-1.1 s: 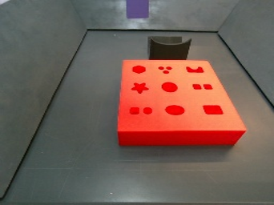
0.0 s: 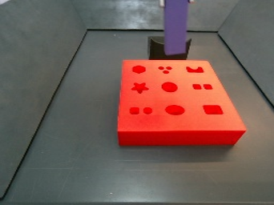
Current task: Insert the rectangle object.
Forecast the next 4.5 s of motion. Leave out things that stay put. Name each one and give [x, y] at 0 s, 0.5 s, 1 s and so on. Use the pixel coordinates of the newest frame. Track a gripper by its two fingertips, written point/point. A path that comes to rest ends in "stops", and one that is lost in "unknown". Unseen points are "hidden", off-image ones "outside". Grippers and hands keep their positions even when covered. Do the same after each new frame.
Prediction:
purple rectangular block: [176, 21] [197, 31] [210, 44] [217, 59] [219, 72] [221, 85] [222, 90] [224, 86] [215, 93] [214, 100]
gripper: [187, 1]/[162, 5] [207, 16]/[182, 22] [222, 30]/[197, 36] [230, 46]/[203, 50] [228, 66]/[203, 67] [233, 76]/[210, 78] [235, 81]/[211, 83] [236, 76]/[214, 79] [224, 86]/[203, 88] [225, 93]/[205, 95]

